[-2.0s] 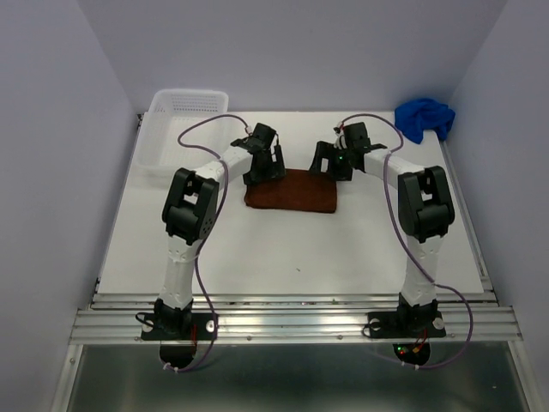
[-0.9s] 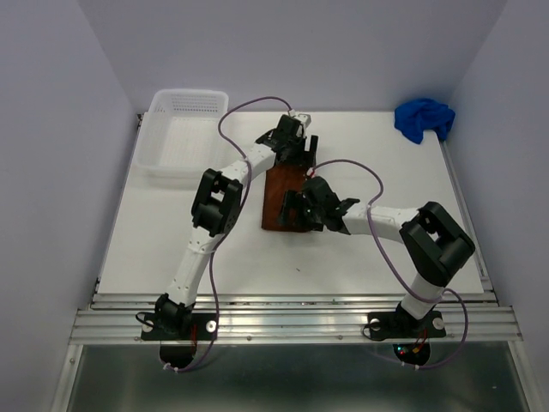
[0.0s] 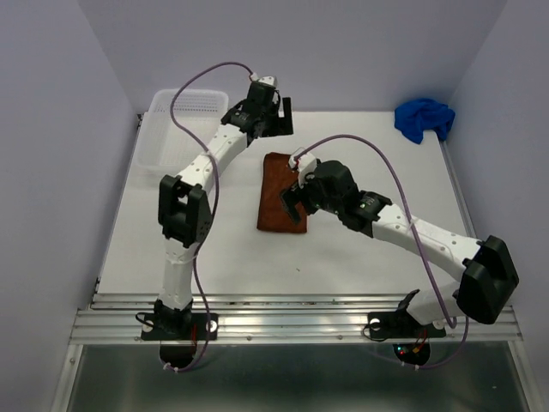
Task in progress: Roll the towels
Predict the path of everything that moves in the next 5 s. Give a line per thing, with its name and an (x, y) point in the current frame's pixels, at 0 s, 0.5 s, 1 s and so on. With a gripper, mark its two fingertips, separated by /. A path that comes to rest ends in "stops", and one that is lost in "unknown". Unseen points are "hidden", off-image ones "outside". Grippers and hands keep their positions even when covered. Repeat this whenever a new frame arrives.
robot's left gripper: (265, 132)/(291, 130) (226, 188)/(252, 178) (217, 229)/(243, 217) (220, 234)/(244, 221) (221, 234)/(245, 222) (225, 232)/(249, 220) (231, 224)/(255, 213) (237, 222)/(260, 211) (242, 214)/(265, 204) (244, 212)/(266, 203) (246, 205)/(265, 197)
robot's right gripper: (284, 205)/(306, 185) (289, 205)/(298, 177) (282, 243)/(288, 217) (283, 237)/(288, 224) (285, 228)/(285, 227) (284, 222)/(285, 221) (285, 208)/(285, 207) (286, 204)/(287, 203) (284, 203)/(285, 202) (284, 203)/(286, 199) (285, 204)/(292, 188)

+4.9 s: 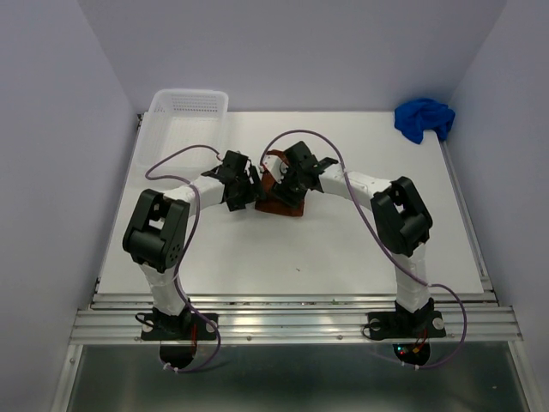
brown towel: (281, 184) (282, 183) (282, 183) (282, 183) (282, 185) (280, 192) (280, 191) (281, 191) (284, 191) (287, 190) (293, 184)
robot's left gripper: (246, 206)/(265, 198) (246, 203)/(264, 196) (246, 203)/(265, 196) (246, 203)/(265, 197) (244, 203)/(266, 196) (237, 202)/(260, 191) (238, 202)/(260, 192) (242, 208)/(264, 198) (248, 212)/(269, 201) (255, 203)/(274, 192) (257, 196)/(276, 188)
robot's right gripper: (285, 205)/(292, 189) (284, 203)/(287, 184) (297, 222)/(294, 203) (294, 214)/(293, 205) (291, 214)/(291, 213) (286, 220)/(287, 219) (286, 213)/(286, 212) (286, 211)/(287, 210) (286, 212)/(286, 212) (286, 213)/(289, 212) (291, 201)/(299, 194)

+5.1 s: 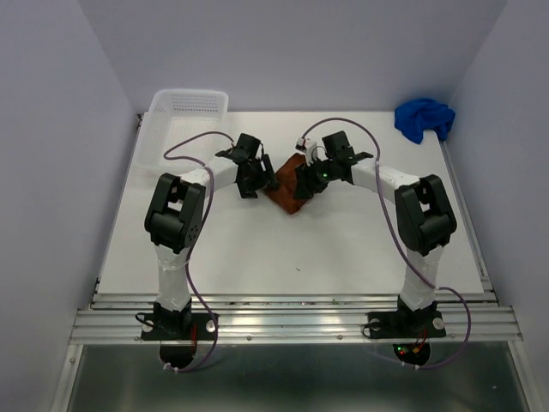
brown towel: (293, 184) (293, 184) (293, 184) (296, 182) (293, 186) (291, 189) (293, 193) (295, 194) (296, 194) (280, 192) (272, 195)
robot's left gripper: (257, 196)/(276, 188) (256, 197)/(276, 188) (256, 197)/(276, 189) (256, 197)/(276, 189) (255, 197)/(277, 188) (252, 203)/(273, 192) (259, 200)/(278, 186) (269, 200)/(280, 192) (274, 192)/(274, 192) (258, 190)/(259, 189) (255, 196)/(257, 196)
robot's right gripper: (293, 198)/(301, 190) (283, 207)/(290, 192) (282, 213)/(287, 197) (291, 210)/(293, 200) (289, 208)/(291, 202) (285, 211)/(287, 208) (282, 213)/(284, 212) (282, 210)/(284, 209) (285, 212)/(289, 208) (285, 210)/(293, 194) (264, 211)/(275, 188)

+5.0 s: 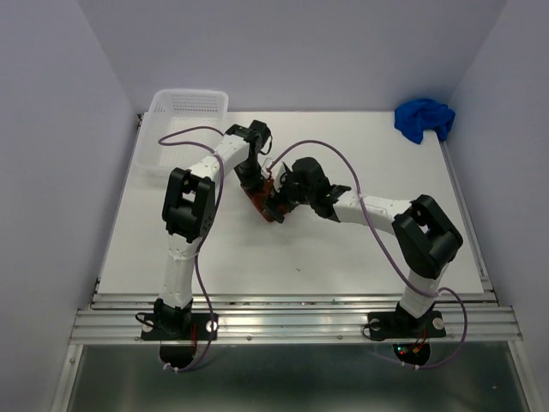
brown towel: (272, 195) (270, 196) (269, 197) (268, 200) (266, 205) (269, 206) (271, 207) stops
robot's left gripper: (255, 197)/(257, 196) (254, 198)/(257, 197) (253, 198)/(255, 197) (242, 199)/(260, 191) (235, 189)/(258, 176) (231, 212)/(253, 197) (240, 212)/(259, 196) (246, 206)/(261, 195) stops
robot's right gripper: (263, 212)/(274, 188) (262, 218)/(273, 198) (266, 209)/(267, 207) (259, 212)/(261, 211) (264, 219)/(266, 218) (268, 219)/(270, 219) (268, 219)/(270, 219) (268, 215)/(276, 212) (264, 182)/(286, 171) (274, 187)/(298, 174) (259, 226)/(276, 204)

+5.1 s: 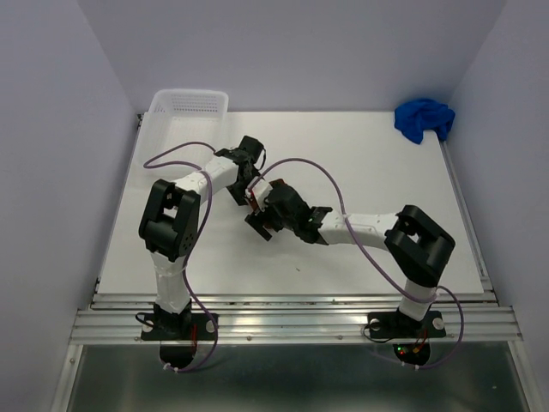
brown towel: (274, 204) (274, 204) (282, 204) (291, 204) (295, 208) (296, 211) (288, 207) (280, 204) (274, 203) stops
robot's left gripper: (247, 203)/(261, 194) (249, 204)/(263, 194) (246, 205)/(267, 190) (245, 191)/(266, 175) (262, 190)/(285, 177) (275, 205)/(296, 195) (290, 203)/(291, 203) (270, 194)/(272, 193) (263, 196)/(267, 195) (261, 198)/(264, 197) (254, 202)/(275, 195)
robot's right gripper: (257, 224)/(275, 202) (263, 224)/(275, 208) (273, 215)/(276, 212) (286, 215)/(290, 214) (292, 219)/(295, 219) (296, 221)/(299, 222) (294, 221)/(299, 221) (286, 214)/(304, 206) (266, 213)/(286, 201) (266, 211)/(275, 205) (277, 213)/(280, 212)

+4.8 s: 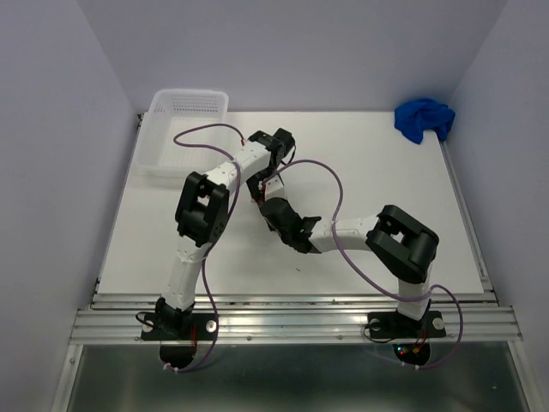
brown towel: (269, 203) (277, 204) (283, 205) (284, 205) (281, 206) (280, 205) (282, 205) (283, 200) (264, 157) (232, 112) (199, 88)
robot's left gripper: (256, 201)/(271, 196) (252, 192)/(276, 181) (254, 202)/(278, 191) (263, 210)/(284, 198) (265, 200)/(285, 187) (264, 208)/(284, 195) (271, 206)/(282, 198) (277, 202)/(285, 196) (268, 174)/(276, 169) (223, 110)/(229, 104) (192, 92)/(194, 84)
robot's right gripper: (273, 210)/(276, 209) (284, 212)/(287, 212) (291, 211)/(294, 212) (289, 212)/(292, 212) (286, 212)/(288, 212) (285, 212)/(287, 212) (284, 213)/(286, 213) (282, 218)/(298, 213) (297, 192)/(322, 186) (306, 171)/(333, 170) (305, 158)/(331, 159)

